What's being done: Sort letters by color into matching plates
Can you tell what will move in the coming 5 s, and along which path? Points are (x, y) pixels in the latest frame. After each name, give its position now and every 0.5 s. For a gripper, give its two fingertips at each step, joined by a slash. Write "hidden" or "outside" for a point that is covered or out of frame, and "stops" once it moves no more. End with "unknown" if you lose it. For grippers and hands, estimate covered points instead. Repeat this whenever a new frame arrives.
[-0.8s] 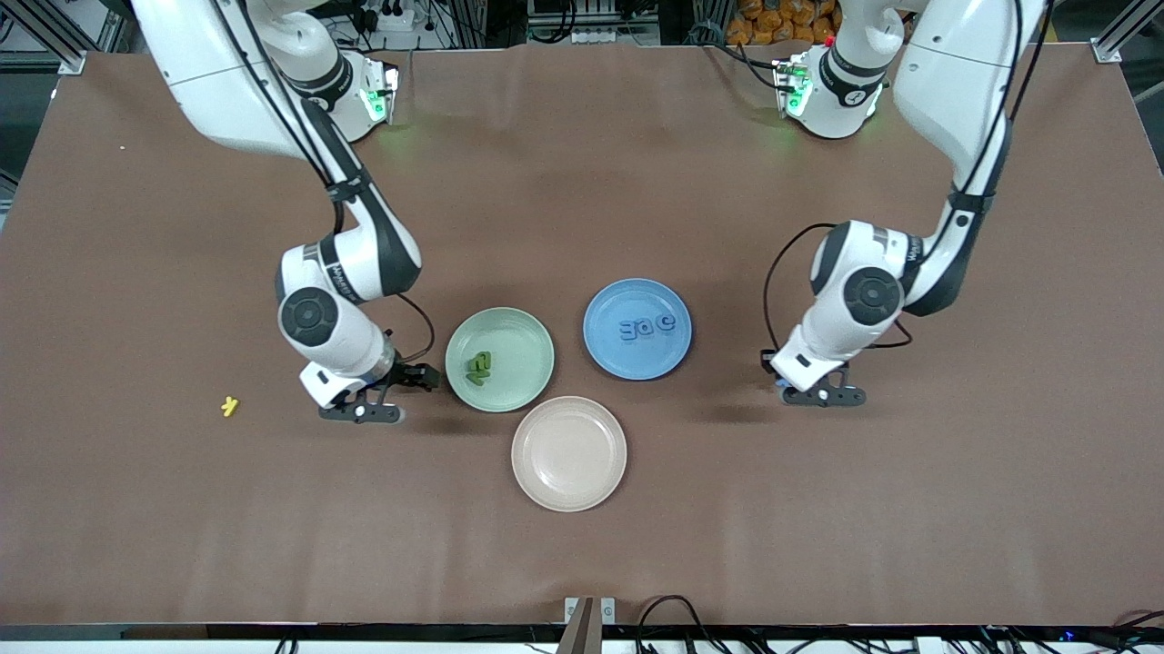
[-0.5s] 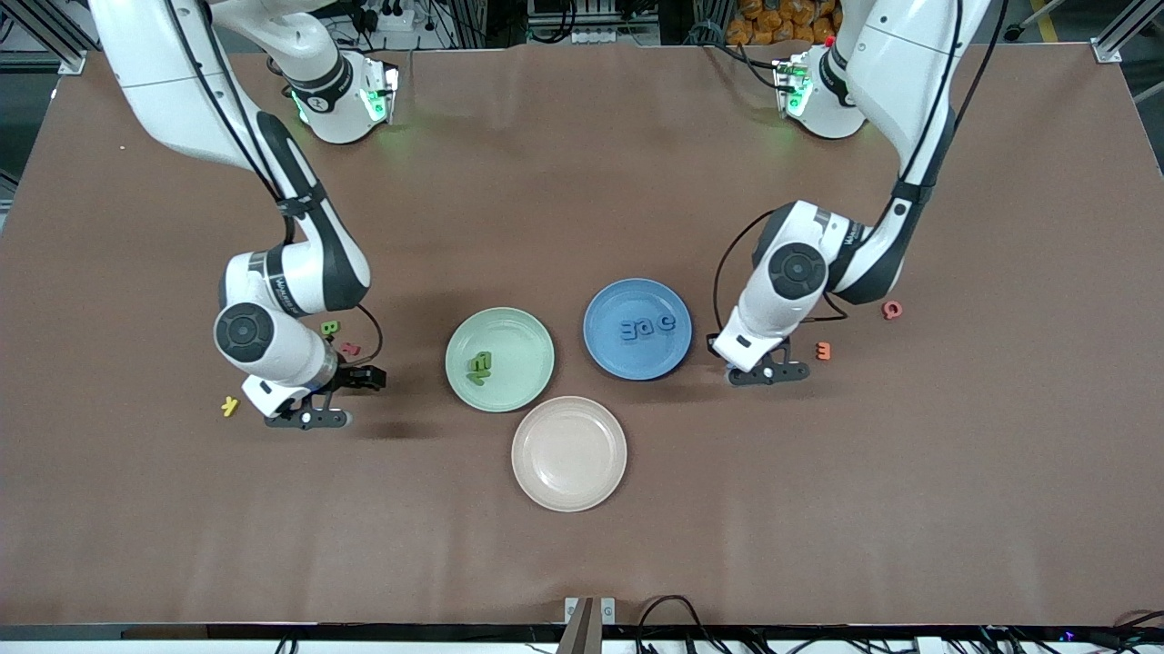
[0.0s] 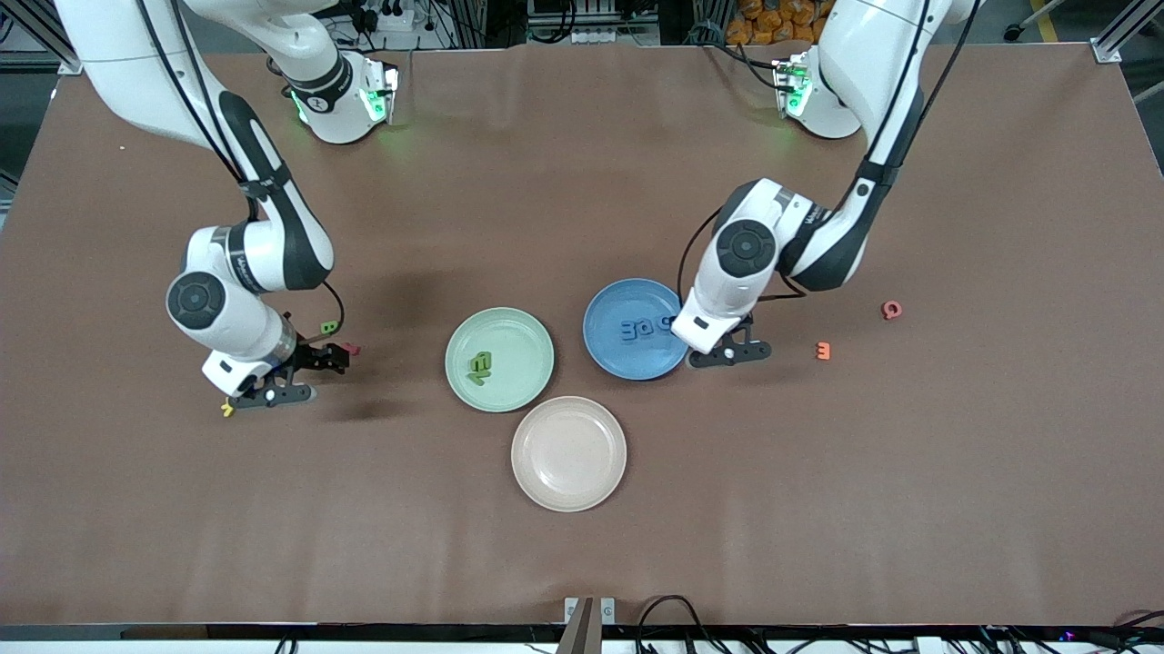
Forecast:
green letter B: (329, 329) hidden (329, 329) (329, 329) (329, 329) (329, 329) hidden hidden hidden (358, 343) (391, 343)
robot's left gripper: (694, 338)/(709, 336) (656, 317)/(671, 315) (639, 304)/(663, 300) (660, 329)/(708, 320) (740, 360)/(790, 352) (802, 371)/(854, 366) (842, 372)/(898, 372) (890, 349)/(952, 350) (942, 302)/(1010, 301) (989, 254)/(1064, 251) (1001, 228)/(1078, 230)
robot's right gripper: (292, 375)/(341, 369) (291, 348)/(339, 340) (298, 334)/(345, 326) (300, 327)/(346, 320) (301, 330)/(345, 323) (307, 331)/(339, 326) (313, 332)/(333, 329) (313, 332)/(330, 329) (314, 337)/(331, 335) (352, 344)/(369, 343) (407, 341)/(425, 341)

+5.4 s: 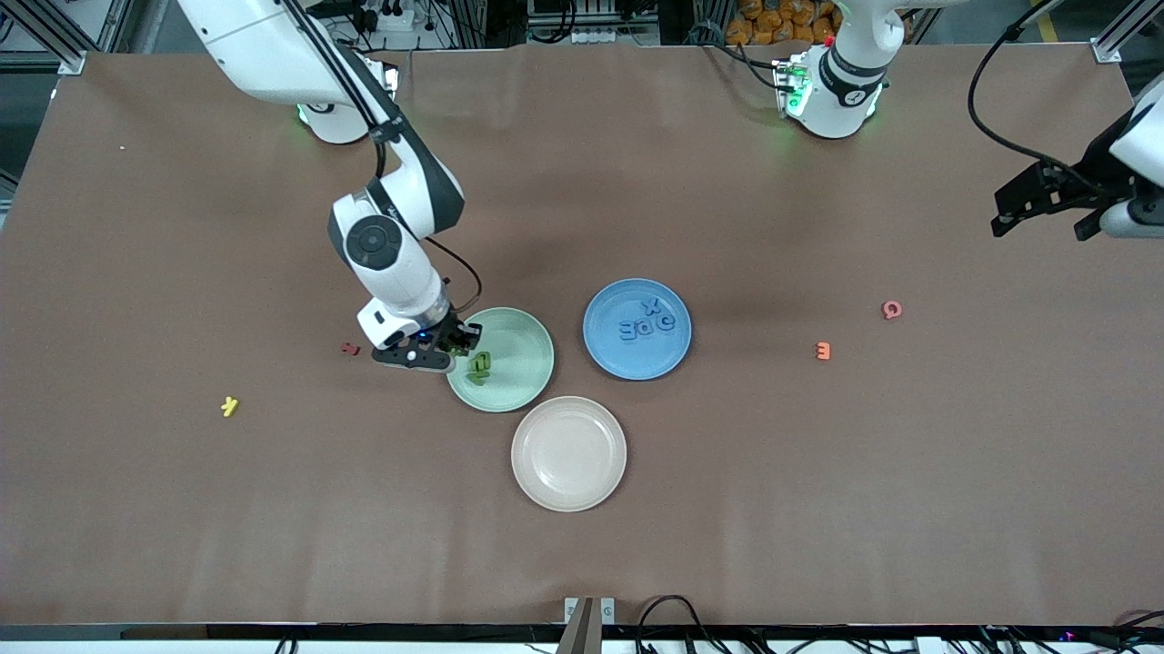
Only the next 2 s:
green letter B: hidden (486, 366) (499, 376) (503, 380) (506, 383)
robot's left gripper: (996, 233)/(1072, 235) (997, 250)/(1072, 252) (999, 251)/(1073, 252) (992, 258)/(1066, 260) (986, 260)/(1060, 263)
robot's right gripper: (447, 348)/(465, 350) (471, 356)/(489, 359) (437, 358)/(484, 360) (338, 390)/(388, 388) (257, 402)/(309, 398)

